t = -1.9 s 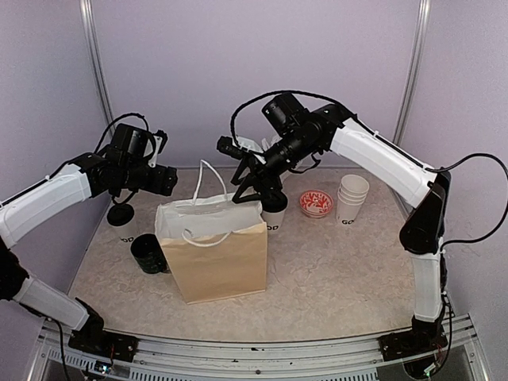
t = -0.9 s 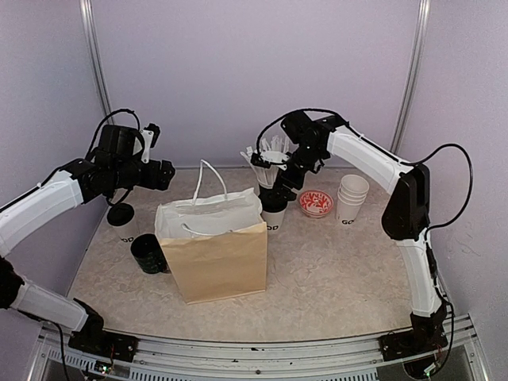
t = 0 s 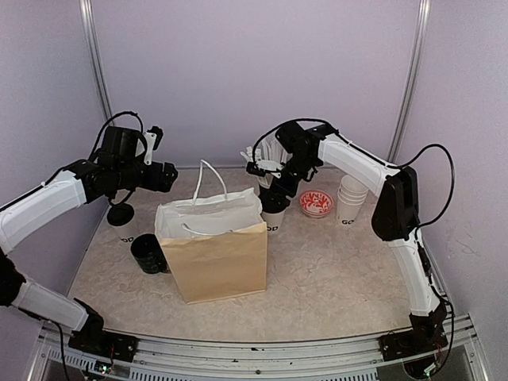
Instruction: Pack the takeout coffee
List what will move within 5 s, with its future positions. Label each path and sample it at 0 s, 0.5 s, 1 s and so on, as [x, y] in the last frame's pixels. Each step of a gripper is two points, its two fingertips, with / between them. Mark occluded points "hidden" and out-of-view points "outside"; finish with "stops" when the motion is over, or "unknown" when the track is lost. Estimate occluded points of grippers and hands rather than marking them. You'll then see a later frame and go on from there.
white coffee cup with black lid: [273, 213] [275, 217] [300, 243] [309, 257] [312, 263] [313, 264] [313, 264] [313, 264] [312, 261] [304, 228] [273, 157]
robot's left gripper: [149, 168]/[176, 174] [149, 168]/[176, 174] [149, 169]/[175, 175] [153, 170]/[178, 175] [161, 175]/[184, 181] [162, 176]/[185, 182] [163, 176]/[186, 182] [164, 177]/[186, 183] [165, 177]/[187, 183] [160, 180]/[182, 185] [137, 211]/[156, 209]
robot's right gripper: [268, 209]/[274, 191] [272, 212]/[277, 197] [295, 234]/[299, 219] [306, 255]/[306, 235] [314, 251]/[307, 222] [323, 268]/[309, 240] [321, 267]/[308, 238] [320, 268]/[308, 243] [319, 266]/[309, 245] [311, 225]/[305, 201] [286, 166]/[283, 134]

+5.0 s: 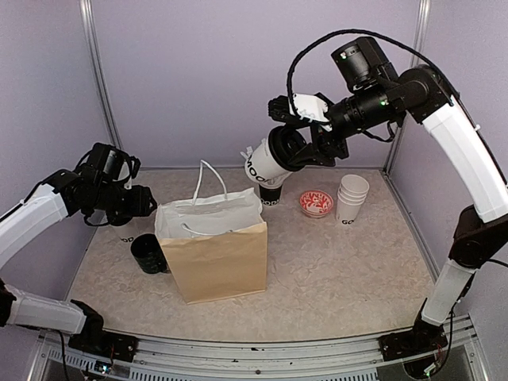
brown paper bag with white handles: [212, 246] [230, 245] [243, 243] [249, 241] [252, 244] [259, 256] [265, 267] [270, 274] [273, 276] stops
white coffee cup with black lid: [274, 156] [259, 187] [254, 207] [262, 213] [267, 225] hidden hidden hidden hidden hidden hidden
robot's left gripper: [137, 207]/[156, 205] [163, 248]/[178, 248] [183, 238]/[199, 239] [167, 191]/[184, 191] [195, 168]/[210, 169] [206, 185]/[220, 187] [221, 196]/[234, 199] [225, 203]/[238, 206] [235, 215]/[247, 218] [237, 225]/[249, 228] [234, 227]/[247, 230]
robot's right gripper: [289, 163]/[287, 131] [257, 205]/[250, 171] [265, 216]/[257, 184] [271, 213]/[264, 183] [275, 237]/[267, 207] [289, 267]/[278, 237] [300, 268]/[289, 238] [295, 272]/[283, 242] [304, 279]/[292, 251] [301, 274]/[290, 246] [300, 272]/[289, 244]

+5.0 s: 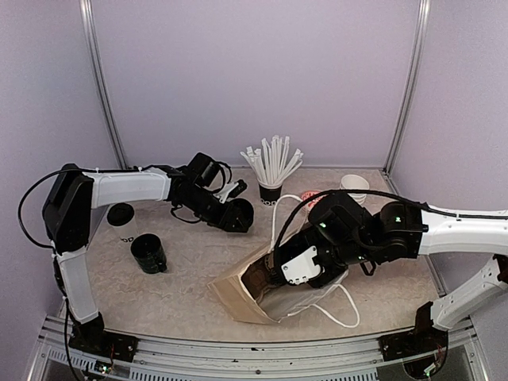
brown paper bag with white handles: [276, 275] [283, 282] [282, 281] [283, 283] [283, 286] [282, 285] [282, 286] [279, 279] [274, 271] [271, 266] [269, 265]
robot's left gripper: [234, 227]/[247, 231] [233, 230]/[245, 233] [235, 237]/[246, 240] [235, 237]/[247, 239] [228, 231]/[239, 232] [235, 241]/[245, 242] [240, 244]/[249, 245] [242, 248]/[251, 250] [243, 250]/[252, 252] [233, 238]/[243, 240] [229, 236]/[239, 238]
robot's right gripper: [300, 273]/[289, 245] [310, 280]/[298, 253] [307, 274]/[294, 248] [307, 276]/[294, 251] [309, 280]/[294, 257] [305, 281]/[290, 258] [303, 280]/[288, 258] [300, 277]/[286, 255] [293, 270]/[277, 247] [292, 273]/[275, 250] [295, 278]/[278, 256]

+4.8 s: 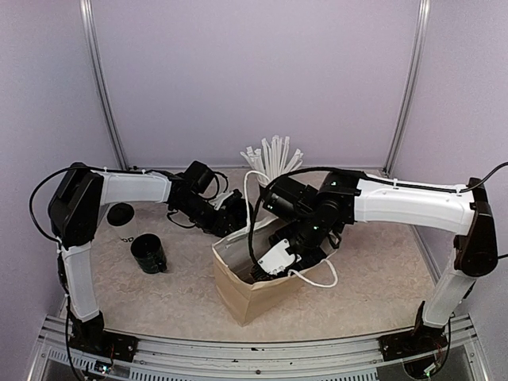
brown paper bag with white handles: [271, 266] [265, 263] [267, 262] [270, 262] [270, 262] [279, 257] [286, 250] [270, 247] [271, 237] stops
robot's left gripper: [230, 235]/[240, 238] [228, 235]/[238, 237] [219, 210]/[229, 213] [227, 180]/[234, 185] [241, 182]/[245, 188] [267, 190]/[267, 190] [277, 173]/[277, 173] [282, 171]/[282, 171] [285, 172]/[287, 173] [224, 146]/[247, 156] [135, 173]/[161, 175]
robot's right gripper: [295, 278]/[279, 256] [293, 277]/[277, 255] [298, 284]/[278, 253] [293, 281]/[275, 249] [293, 283]/[275, 250] [289, 271]/[270, 236] [290, 268]/[270, 231] [282, 252]/[263, 212] [292, 223]/[277, 179] [308, 169]/[305, 129] [320, 158]/[328, 127]

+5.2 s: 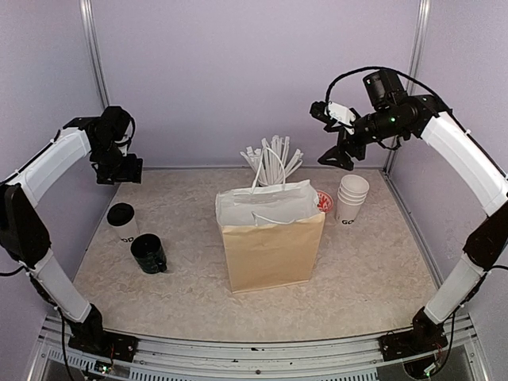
brown paper bag with white handles: [271, 237] [271, 237] [271, 237] [271, 237] [271, 237] [271, 237] [271, 237] [271, 237] [271, 237] [271, 239] [274, 248]
white coffee cup with black lid: [124, 223] [124, 223] [124, 223] [124, 224] [125, 225] [125, 225] [157, 187] [224, 161] [244, 184] [255, 212] [260, 235]
robot's left gripper: [115, 183]/[141, 182] [105, 209]/[134, 205] [111, 210]/[133, 207] [108, 208]/[133, 204] [109, 214]/[132, 211] [112, 214]/[132, 212] [138, 149]/[160, 145] [206, 126]/[225, 128] [226, 166]/[244, 178] [241, 194]/[257, 217] [252, 212]/[264, 242]
robot's right gripper: [320, 161]/[327, 130] [320, 167]/[324, 136] [319, 170]/[323, 140] [318, 172]/[321, 144] [319, 174]/[321, 146] [319, 176]/[321, 147] [309, 172]/[309, 147] [289, 193]/[287, 173] [290, 192]/[288, 179] [284, 197]/[282, 190] [283, 208]/[283, 208]

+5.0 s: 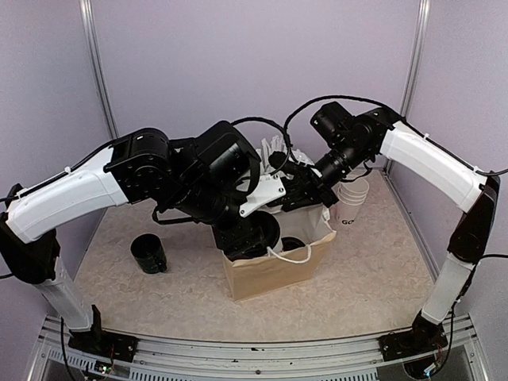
brown paper bag with white handles: [275, 249] [279, 257] [277, 261] [274, 268] [275, 278] [275, 280] [275, 297] [270, 299] [266, 289] [259, 274] [255, 261]
white coffee cup with black lid: [289, 256] [290, 258] [289, 266] [289, 276] hidden [292, 283] [292, 291] [288, 292] [285, 288] [282, 281] [278, 273]
white coffee cup with black lid: [260, 237] [256, 254] [254, 263] hidden hidden hidden hidden hidden hidden hidden hidden
robot's left gripper: [253, 215]/[264, 245] [247, 234]/[258, 268] [249, 247]/[260, 280] [247, 253]/[257, 287] [253, 266]/[262, 301] [246, 270]/[257, 303] [240, 285]/[252, 316] [237, 281]/[249, 311] [234, 273]/[245, 303] [232, 266]/[244, 294] [231, 259]/[245, 284]
robot's right gripper: [284, 209]/[283, 209] [285, 218]/[285, 218] [286, 220]/[286, 219] [289, 233]/[285, 227] [311, 194]/[301, 175] [290, 213]/[287, 201] [286, 227]/[283, 216] [284, 236]/[280, 226] [283, 240]/[279, 229] [285, 242]/[280, 232] [286, 243]/[281, 233]

